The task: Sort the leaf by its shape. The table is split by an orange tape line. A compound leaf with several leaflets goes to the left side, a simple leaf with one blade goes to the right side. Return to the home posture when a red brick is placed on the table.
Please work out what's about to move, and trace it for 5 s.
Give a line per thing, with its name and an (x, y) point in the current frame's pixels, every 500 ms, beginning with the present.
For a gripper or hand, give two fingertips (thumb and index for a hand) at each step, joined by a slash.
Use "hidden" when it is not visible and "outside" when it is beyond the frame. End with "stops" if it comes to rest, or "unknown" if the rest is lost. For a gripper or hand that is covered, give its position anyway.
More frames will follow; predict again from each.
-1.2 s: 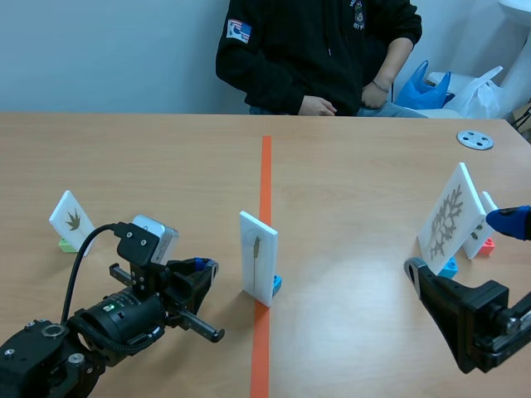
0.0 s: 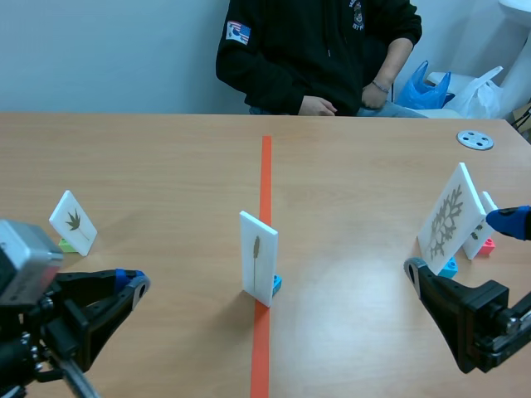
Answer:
white narrow-leaf card with blue brick base: (260, 260) (260, 260) (260, 260) (260, 260) (260, 259) (259, 258) (267, 258) (266, 253) (261, 245) (141, 217) (58, 220)
robot's left gripper: (145, 281)/(145, 281) (126, 309)/(126, 309) (109, 239)/(158, 297) (167, 259)/(210, 301) (213, 250)/(255, 288) (225, 248)/(262, 278) (246, 245)/(277, 268) (258, 253)/(268, 260) (265, 258)/(266, 259) (152, 224)/(153, 224) (56, 231)/(57, 231)

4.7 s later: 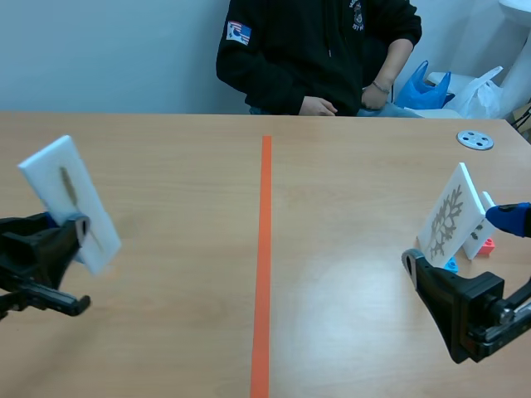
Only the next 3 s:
white narrow-leaf card with blue brick base: (70, 206) (50, 230) (57, 242) (60, 246) stops
hand on the left: (337, 110)/(334, 116) (337, 110)/(334, 116) (336, 110)/(333, 116) (343, 112)/(339, 118) (350, 114)/(345, 119) (353, 115)/(348, 119) (356, 115)/(350, 119)
hand on the right: (361, 99)/(363, 105) (361, 99)/(363, 105) (382, 99)/(385, 106) (402, 95)/(407, 100) (403, 95)/(408, 99) (392, 100)/(398, 103) (382, 104)/(389, 106)
robot's left gripper: (84, 221)/(85, 222) (58, 239)/(59, 239) (48, 254)/(71, 249) outside/(69, 169) (29, 145)/(113, 170) (88, 234)/(162, 265) (106, 241)/(182, 271)

